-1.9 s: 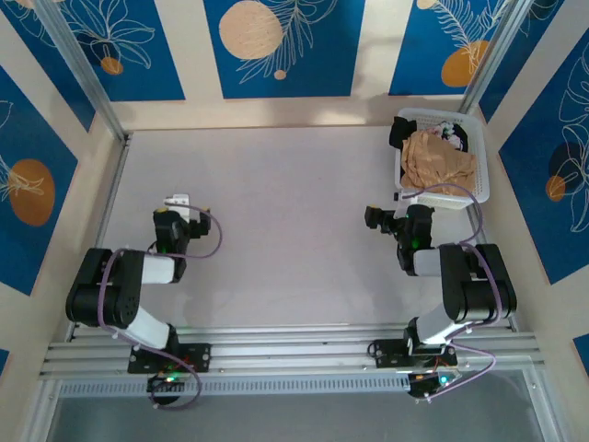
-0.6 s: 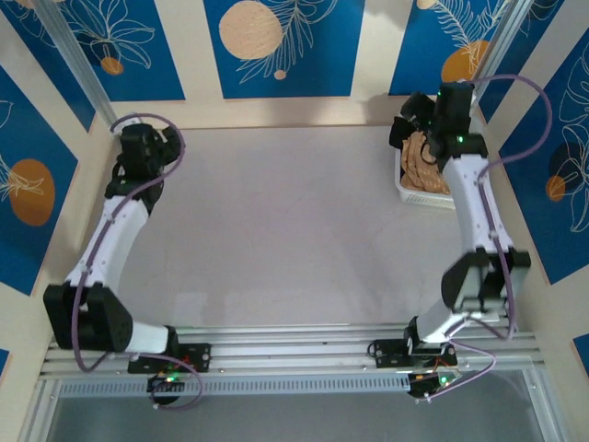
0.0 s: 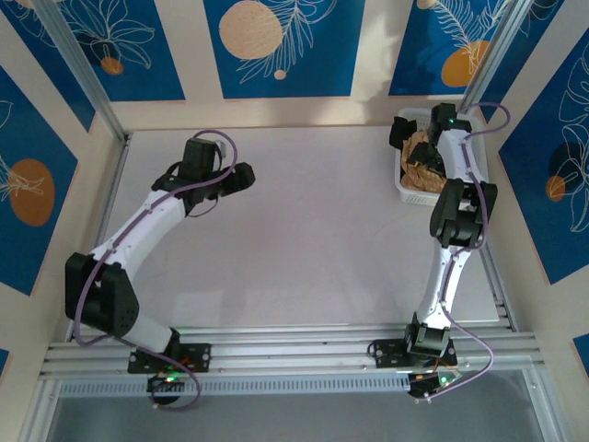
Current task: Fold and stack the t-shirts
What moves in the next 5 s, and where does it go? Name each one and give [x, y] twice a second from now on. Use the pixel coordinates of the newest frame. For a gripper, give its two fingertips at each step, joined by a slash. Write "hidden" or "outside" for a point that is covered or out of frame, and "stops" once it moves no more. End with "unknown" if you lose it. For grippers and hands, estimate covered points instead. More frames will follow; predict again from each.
tan t-shirt with bear print: [436, 163] [428, 141] [407, 112] [271, 164] [250, 204] [248, 206] [245, 206] [241, 204] [258, 189] [274, 179] [276, 189]
robot's left gripper: [227, 184]/[249, 176] [229, 188]/[247, 181] [227, 190]/[245, 184] [197, 192]/[219, 184] [198, 222]/[223, 217] [230, 235]/[252, 236] [249, 247]/[274, 250] [225, 239]/[225, 239] [205, 204]/[205, 204] [185, 170]/[186, 170] [197, 135]/[198, 135]
robot's right gripper: [417, 165]/[442, 175] [434, 161]/[435, 161] [399, 47]/[400, 47] [274, 110]/[275, 110] [246, 201]/[247, 201] [262, 196]/[278, 199] [295, 205]/[307, 211] [281, 215]/[282, 215] [297, 169]/[297, 170] [339, 139]/[339, 139] [360, 119]/[361, 120]

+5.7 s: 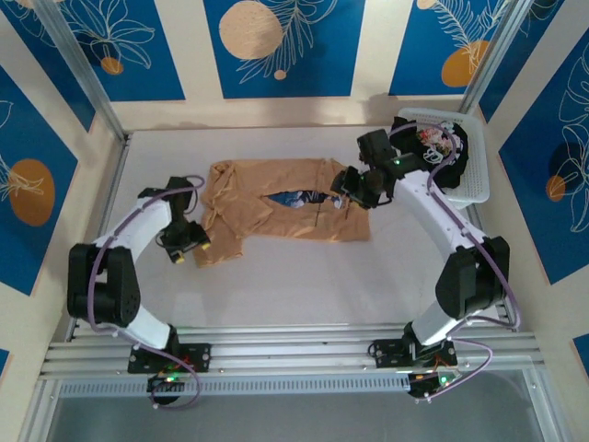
tan t-shirt with bear print: [279, 203] [280, 203] [279, 203] [278, 201] [276, 196] [272, 168] [260, 181] [244, 170] [234, 121] [245, 162] [251, 192]
robot's left gripper: [184, 257]/[202, 247] [200, 264]/[206, 260] [194, 246]/[194, 246] [194, 243]/[194, 243] [193, 224]/[193, 224] [155, 149]/[155, 149] [90, 90]/[90, 90] [126, 66]/[126, 66] [86, 52]/[86, 52] [196, 263]/[197, 262] [197, 275]/[197, 275]
robot's right gripper: [336, 190]/[352, 199] [343, 215]/[359, 223] [360, 235]/[372, 246] [355, 228]/[364, 237] [353, 212]/[354, 213] [348, 129]/[348, 129] [364, 120]/[365, 120] [337, 79]/[338, 80] [365, 55]/[365, 56] [341, 211]/[341, 212] [355, 228]/[355, 229]

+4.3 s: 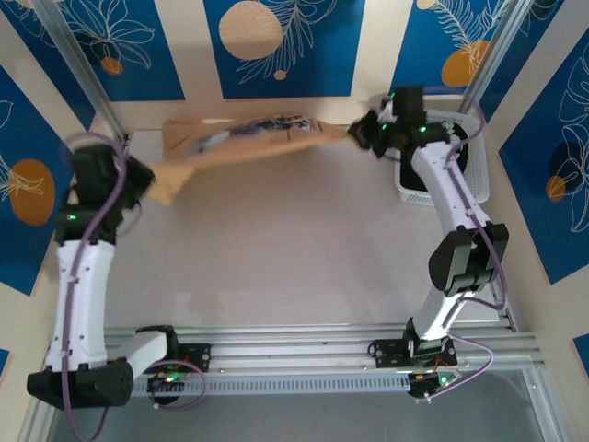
tan t-shirt with bear print: [243, 146] [249, 186] [254, 197] [259, 205] [260, 206] [257, 203] [263, 227] [268, 226] [270, 221] stops
robot's left gripper: [147, 170]/[147, 170] [199, 265]/[199, 265] [200, 289]/[200, 289] [198, 289]/[198, 289] [197, 289]/[197, 289] [191, 284]/[191, 284] [186, 307]/[186, 307] [198, 257]/[198, 257] [200, 227]/[200, 227] [191, 220]/[191, 220] [191, 215]/[191, 215]
robot's right gripper: [347, 133]/[348, 133] [346, 221]/[347, 221] [362, 237]/[363, 237] [371, 250]/[382, 259] [364, 250]/[369, 258] [364, 244]/[364, 244] [374, 262]/[375, 263] [374, 259]/[374, 259] [371, 239]/[371, 239] [370, 232]/[370, 233] [366, 226]/[367, 227]

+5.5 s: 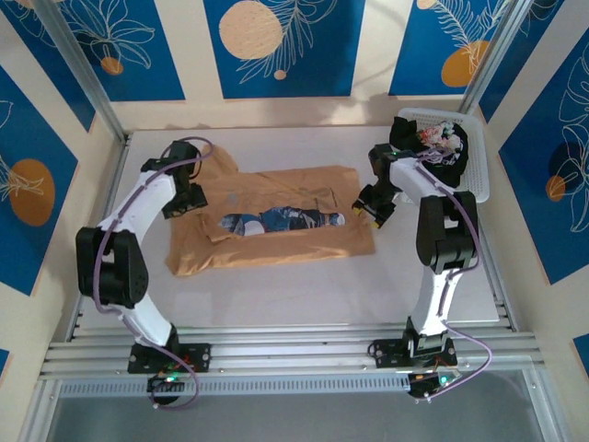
tan t-shirt with bear print: [269, 216] [269, 216] [269, 216] [270, 220] [272, 228] stops
robot's left gripper: [174, 212]/[196, 205] [171, 282]/[188, 268] [179, 272]/[185, 268] [171, 265]/[171, 265] [172, 283]/[176, 280] [189, 257]/[203, 244] [212, 261]/[218, 255] [228, 236]/[228, 236] [238, 230]/[244, 227] [207, 226]/[214, 222] [205, 225]/[208, 223]
robot's right gripper: [360, 214]/[373, 224] [362, 244]/[376, 255] [359, 246]/[371, 255] [369, 252]/[370, 253] [375, 268]/[379, 270] [348, 233]/[363, 242] [337, 231]/[352, 239] [341, 229]/[353, 237] stops

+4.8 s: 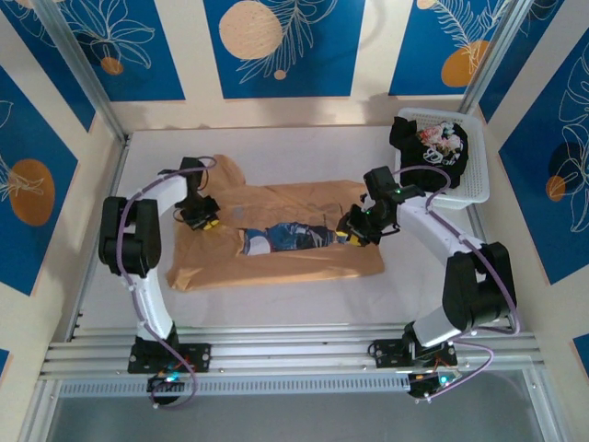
tan t-shirt with bear print: [273, 232] [263, 231] [264, 232] [266, 243] [268, 252] stops
robot's left gripper: [211, 226]/[213, 224] [194, 220]/[202, 214] [201, 242]/[207, 236] [203, 266]/[212, 260] [209, 181]/[222, 172] [210, 174]/[221, 166] [219, 173]/[219, 173] [223, 172]/[223, 172] [222, 161]/[222, 161] [214, 144]/[214, 144] [204, 180]/[204, 180]
robot's right gripper: [339, 233]/[348, 238] [346, 229]/[354, 234] [335, 225]/[343, 229] [348, 250]/[357, 254] [344, 197]/[356, 203] [345, 186]/[356, 192] [355, 191]/[367, 197] [355, 198]/[366, 203] [359, 200]/[360, 201] [364, 190]/[365, 190] [365, 200]/[365, 201]

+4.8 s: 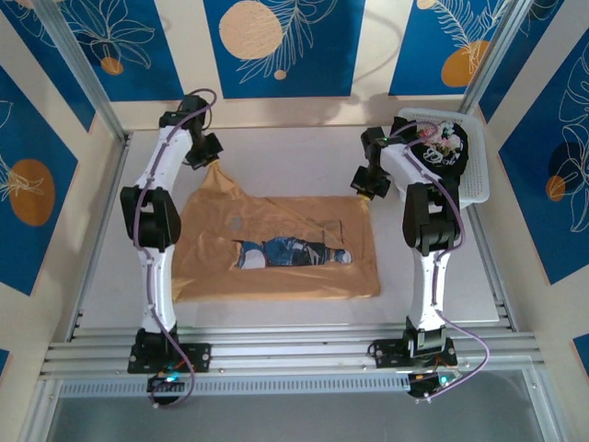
tan t-shirt with bear print: [269, 245] [270, 254] [271, 260] [271, 261] [271, 263] [271, 263] [271, 263] [270, 262] [268, 256] [270, 248] [271, 247]
robot's left gripper: [213, 161]/[213, 161] [186, 204]/[186, 204] [171, 234]/[171, 234] [172, 256]/[172, 256] [178, 275]/[178, 275] [173, 279]/[174, 278] [166, 243]/[182, 229] [177, 234]/[186, 227] [176, 226]/[176, 226] [163, 224]/[175, 216] [180, 264]/[188, 258]
robot's right gripper: [364, 196]/[364, 196] [369, 204]/[369, 204] [376, 218]/[377, 219] [379, 243]/[380, 243] [378, 258]/[378, 258] [379, 259]/[380, 259] [370, 234]/[381, 240] [361, 228]/[368, 232] [366, 226]/[367, 226] [353, 202]/[364, 207] [334, 220]/[346, 224]

